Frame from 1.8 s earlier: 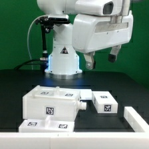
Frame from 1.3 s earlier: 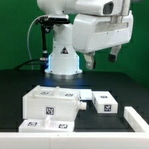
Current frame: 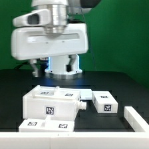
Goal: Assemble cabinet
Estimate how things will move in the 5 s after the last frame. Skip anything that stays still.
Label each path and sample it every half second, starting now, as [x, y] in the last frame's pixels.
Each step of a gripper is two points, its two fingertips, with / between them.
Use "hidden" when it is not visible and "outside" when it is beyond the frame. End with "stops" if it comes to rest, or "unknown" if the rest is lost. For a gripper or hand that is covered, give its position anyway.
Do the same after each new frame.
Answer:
white cabinet door with handle: [57, 95] [57, 95] [57, 95] [57, 95] [59, 95] [60, 95] [58, 89] [49, 79] [40, 80] [35, 82] [22, 88]
gripper: [39, 76]/[66, 72] [37, 77]/[66, 74] [38, 78]/[69, 76] [40, 84]/[68, 83] [45, 94]/[69, 94] [55, 94]/[59, 94] [59, 85]/[61, 84] [55, 78]/[57, 78] [36, 77]/[38, 77] [35, 78]/[37, 77] [6, 84]/[8, 84]

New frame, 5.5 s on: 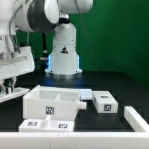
white cabinet door with handle: [9, 95] [11, 101] [11, 104] stops
gripper: [6, 93]/[7, 92] [8, 95]/[10, 94] [10, 101]/[11, 101] [1, 91]/[20, 87] [21, 81]/[47, 78] [20, 82]/[47, 78] [20, 82]/[47, 78] [37, 76]/[64, 74] [72, 79]/[100, 78] [90, 82]/[117, 81] [97, 89]/[123, 88]

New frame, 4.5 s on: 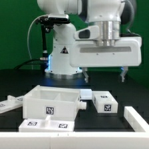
white cabinet door with handle: [11, 104] [11, 104] [11, 104] [11, 104] [11, 104] [11, 104] [9, 104] [8, 104] stops
white rectangular cabinet top block: [105, 102] [105, 102] [105, 102] [105, 102] [99, 95] [88, 90] [72, 92] [62, 95] [60, 96] stops
white open cabinet body: [52, 104] [52, 104] [52, 104] [52, 104] [52, 104] [49, 104] [45, 105] [42, 105] stops
gripper: [90, 82]/[117, 81] [97, 89]/[123, 88] [95, 97]/[121, 97] [94, 101]/[119, 101] [98, 101]/[115, 101] [79, 89]/[95, 89] [66, 92]/[82, 92] [50, 96]/[64, 95] [47, 97]/[68, 94] [47, 77]/[71, 74] [39, 82]/[63, 79]

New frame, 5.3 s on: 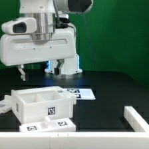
white open cabinet body: [42, 105] [42, 105] [42, 105] [42, 105] [41, 105] [42, 103] [46, 97] [54, 90] [64, 91] [70, 93] [75, 95]
gripper: [27, 79]/[54, 75] [18, 82]/[46, 78] outside/[27, 86] outside/[27, 104] [2, 109]/[22, 105] [10, 107]/[14, 107] [25, 94]/[28, 93] [27, 92]/[30, 91] [53, 92]/[55, 91] [58, 94]/[59, 93] [66, 94]/[66, 93]

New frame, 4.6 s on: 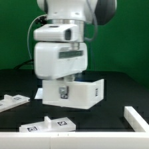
white open cabinet body: [73, 93] [76, 96] [79, 98] [86, 103] [97, 109] [109, 115] [113, 118] [114, 120] stops
gripper: [65, 93]/[67, 93] [66, 94]/[66, 93] [82, 101]/[81, 100] [88, 103]/[88, 102] [104, 109]/[103, 108] [109, 115]/[108, 114] [115, 125]/[114, 124] [118, 129]/[117, 127] [119, 130]/[117, 128] [119, 132]/[116, 128] [118, 112]/[110, 105]

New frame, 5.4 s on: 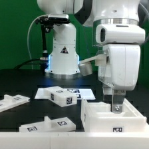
white cabinet door with handle: [48, 127] [48, 127] [48, 127] [48, 127] [48, 127] [48, 127] [48, 127] [49, 127] [45, 117] [47, 102] [47, 98]
gripper: [115, 111]/[108, 104] [74, 105]/[79, 98] [57, 108]/[78, 102] [47, 110]/[79, 105] [21, 123]/[57, 118] [26, 126]/[61, 121] [32, 128]/[61, 124] [42, 127]/[51, 125] [42, 111]/[44, 111] [47, 103]/[49, 103] [46, 89]/[48, 90]

